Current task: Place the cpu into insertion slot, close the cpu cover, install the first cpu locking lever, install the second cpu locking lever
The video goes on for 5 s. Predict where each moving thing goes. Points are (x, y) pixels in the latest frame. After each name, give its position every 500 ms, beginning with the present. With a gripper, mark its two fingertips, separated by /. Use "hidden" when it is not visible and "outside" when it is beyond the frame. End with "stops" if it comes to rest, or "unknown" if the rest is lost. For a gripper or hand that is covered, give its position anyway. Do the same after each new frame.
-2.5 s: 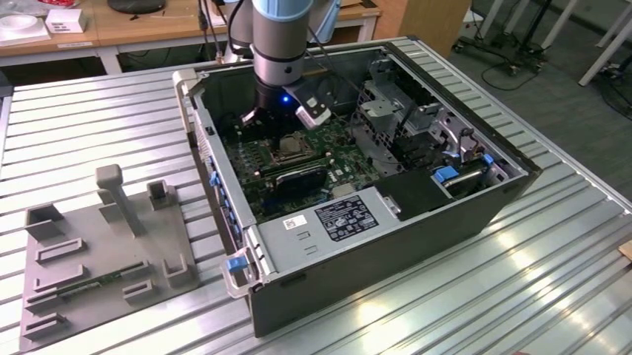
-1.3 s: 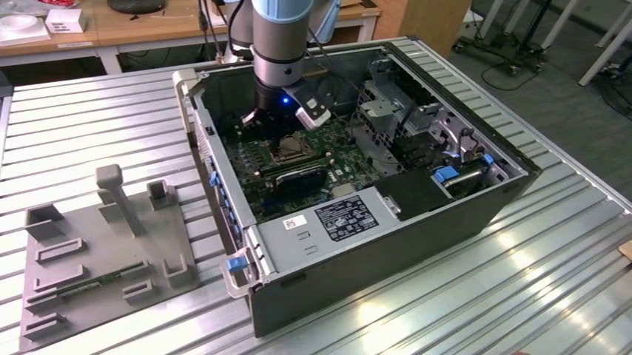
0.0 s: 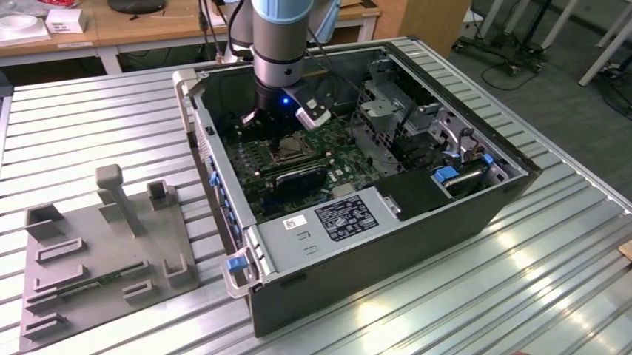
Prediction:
gripper: (276, 152)/(276, 152) (276, 152)/(276, 152) (276, 149)/(276, 149) (276, 146)/(276, 146) (276, 143)/(276, 143) (276, 141)/(276, 141) (276, 140)/(276, 140) (276, 139)/(276, 139) stops

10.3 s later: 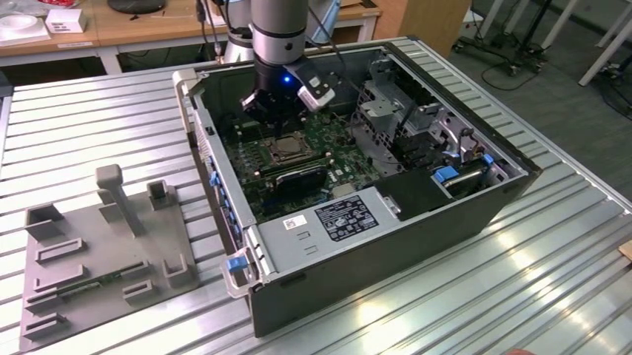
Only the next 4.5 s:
gripper: (278, 138)/(278, 138) (278, 135)/(278, 135) (278, 132)/(278, 132) (278, 131)/(278, 131) (274, 132)/(274, 132) (267, 134)/(267, 134) (265, 135)/(265, 135) (263, 131)/(263, 131) (262, 129)/(261, 129) (256, 130)/(256, 130)

